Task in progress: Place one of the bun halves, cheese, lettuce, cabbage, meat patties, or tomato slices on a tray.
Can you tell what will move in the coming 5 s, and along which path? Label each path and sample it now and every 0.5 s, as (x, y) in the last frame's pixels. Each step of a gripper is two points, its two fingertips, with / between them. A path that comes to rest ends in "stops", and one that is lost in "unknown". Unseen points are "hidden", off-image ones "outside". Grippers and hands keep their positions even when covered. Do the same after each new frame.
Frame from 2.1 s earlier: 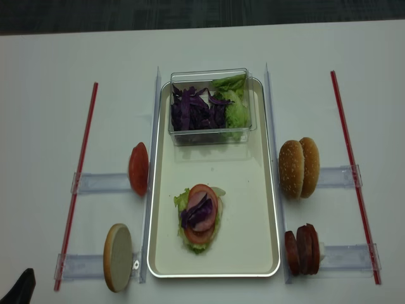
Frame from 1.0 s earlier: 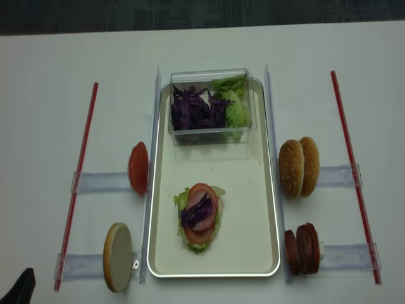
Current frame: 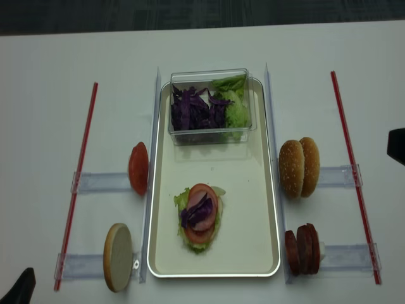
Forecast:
right gripper: (388, 143)/(394, 152) (347, 125)/(354, 132) (326, 104)/(355, 114) (306, 124)/(335, 133) (291, 138)/(318, 145) (285, 137)/(312, 143) (278, 152)/(305, 154) (282, 160)/(307, 159) (284, 167)/(307, 165) (286, 171)/(307, 169) (288, 171)/(306, 168)

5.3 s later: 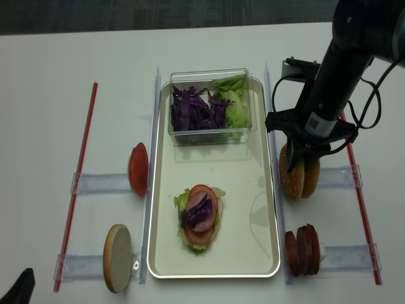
sesame bun half: (292, 172) (292, 172) (292, 172) (293, 167) (295, 163) (291, 160) (265, 173) (238, 186) (219, 193) (201, 200) (195, 198)
right gripper: (289, 172)/(306, 168) (289, 172)/(306, 168) (290, 172)/(305, 168) (291, 167)/(306, 164) (293, 163)/(308, 159) (290, 161)/(304, 160) (265, 172)/(278, 175) (240, 184)/(252, 189) (222, 190)/(235, 196) (205, 197)/(219, 203) (198, 194)/(211, 201)

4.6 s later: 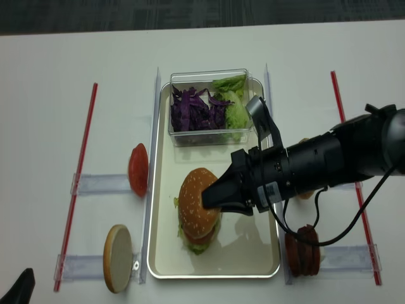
sesame bun half: (199, 203) (194, 199) (192, 205) (191, 205) (195, 205) (199, 205) (200, 206) stops
right gripper: (204, 200)/(217, 206) (197, 196)/(211, 202) (195, 202)/(208, 207) (193, 203)/(207, 208) (199, 202)/(212, 207) (198, 199)/(216, 211) (199, 201)/(220, 217) (203, 210)/(225, 224) (208, 218)/(231, 231) (217, 198)/(243, 206) (229, 168)/(258, 170)

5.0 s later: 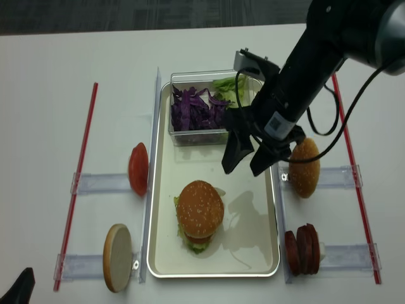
right gripper: (227, 171)/(255, 173) (262, 135)/(288, 133) (334, 98)/(363, 97) (372, 71)/(402, 74) outside outside outside outside outside outside outside

